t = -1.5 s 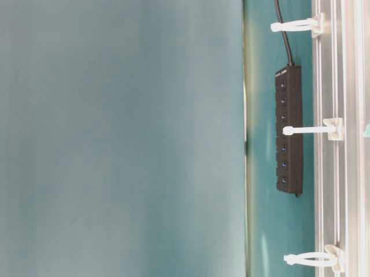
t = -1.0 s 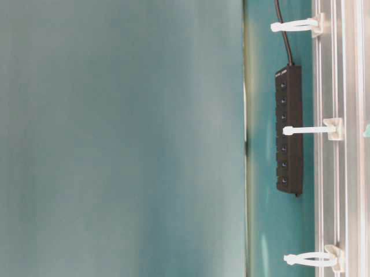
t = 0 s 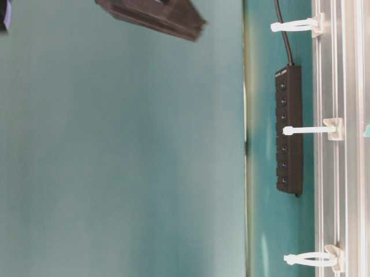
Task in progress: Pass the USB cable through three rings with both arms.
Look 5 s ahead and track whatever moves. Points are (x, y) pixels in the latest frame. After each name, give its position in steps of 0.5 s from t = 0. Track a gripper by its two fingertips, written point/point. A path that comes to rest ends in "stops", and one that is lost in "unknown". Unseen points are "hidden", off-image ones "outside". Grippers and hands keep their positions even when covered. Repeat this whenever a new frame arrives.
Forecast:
right gripper: (206, 23)/(197, 40) (276, 26)/(253, 45) (346, 29)/(310, 50) (369, 23)/(342, 45) (369, 40)/(364, 58) (369, 38)/(369, 57) (369, 36)/(369, 56) (369, 41)/(369, 56) (369, 49)/(369, 57) (369, 52)/(369, 58) (369, 52)/(369, 57)

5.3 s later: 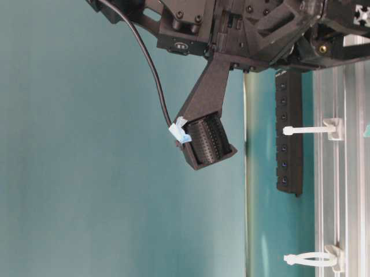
black USB cable: hidden hidden hidden (184, 31) hidden hidden hidden hidden (283, 2) (295, 4) (299, 6)
right gripper: (369, 51)/(369, 55) (309, 33)/(308, 36) (248, 15)/(246, 17) (198, 0)/(197, 2) outside outside outside outside outside outside outside

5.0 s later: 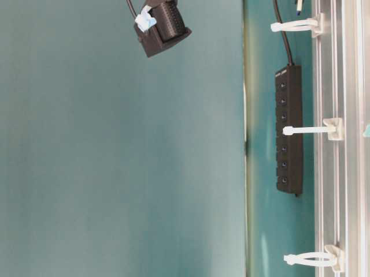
black USB cable: (299, 6) (301, 11) (304, 15) (301, 27) (299, 38) (300, 39) (300, 39) (301, 38) (302, 36) (299, 40) (297, 39)
right gripper: outside outside outside (308, 0)/(305, 1) (314, 7)/(312, 11) (314, 7)/(312, 12) (314, 8)/(312, 12) (314, 5)/(311, 9) (313, 3)/(310, 7) (310, 6)/(307, 11) (309, 8)/(306, 14)
left gripper: outside outside outside outside outside outside (144, 215)/(137, 212) (181, 146)/(176, 144) (244, 91)/(238, 91) (281, 70)/(273, 73) (314, 45)/(296, 57)

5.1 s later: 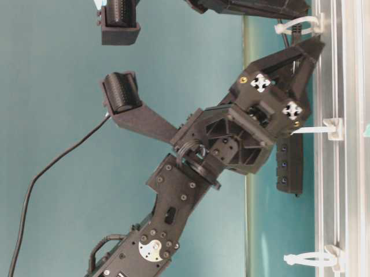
black USB cable: (297, 39) (297, 38) (297, 36) (296, 38) (293, 43) (287, 47) (279, 51) (279, 52) (282, 52) (282, 53) (281, 60)
right gripper: (309, 9)/(306, 15) (309, 8)/(306, 14) (309, 8)/(306, 13) (307, 7)/(297, 15) (303, 4)/(278, 18) (303, 17)/(271, 31) (305, 39)/(272, 50) (296, 57)/(280, 62) (291, 65)/(286, 66) (291, 65)/(286, 67) (292, 71)/(288, 74)
left gripper: (321, 39)/(301, 53) (316, 42)/(301, 51) (310, 44)/(302, 48) (307, 50)/(301, 51) (303, 61)/(297, 61) (293, 69)/(287, 68) (278, 74)/(272, 73) (276, 80)/(270, 79) (279, 83)/(273, 82) (279, 83)/(271, 84) (251, 122)/(244, 120)

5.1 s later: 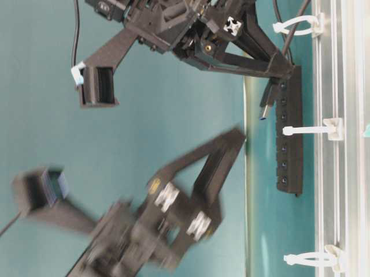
black USB cable: (281, 62) (295, 66) (308, 70) (316, 75) (317, 81) (314, 84) (313, 87) stops
right gripper: (293, 73)/(288, 76) (308, 78)/(303, 81) (324, 84)/(317, 86) (333, 93)/(326, 95) (333, 107)/(326, 109) (329, 114)/(323, 115) (327, 119)/(321, 121) stops
left gripper: (243, 133)/(237, 130) (238, 161)/(229, 157) (233, 189)/(220, 183) (231, 205)/(216, 199) (239, 203)/(221, 197) (284, 189)/(261, 183) (313, 163)/(287, 161) (316, 151)/(290, 152) (316, 150)/(296, 150) (318, 148)/(303, 147) (320, 149)/(311, 148)

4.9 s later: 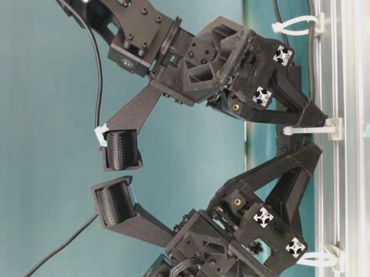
black USB cable: (312, 87) (313, 92) (305, 100) (302, 111) (301, 114) (301, 114) (301, 115) (301, 116) (302, 116) (308, 117) (317, 118)
right gripper: (327, 121)/(320, 122) (344, 115)/(311, 114) (331, 130)/(298, 125) (302, 165)/(277, 155) (286, 189)/(270, 178) (298, 193)/(279, 180) (292, 188)/(282, 182) (288, 186)/(283, 184) (290, 187)/(285, 185) (309, 177)/(302, 179) (327, 177)/(319, 179)
left gripper: (319, 147)/(309, 145) (326, 162)/(317, 160) (309, 182)/(302, 180) (277, 202)/(271, 199) (268, 206)/(262, 202) (268, 206)/(262, 202) (271, 210)/(263, 205) (272, 212)/(260, 209) (263, 222)/(248, 216) (238, 248)/(222, 234) outside

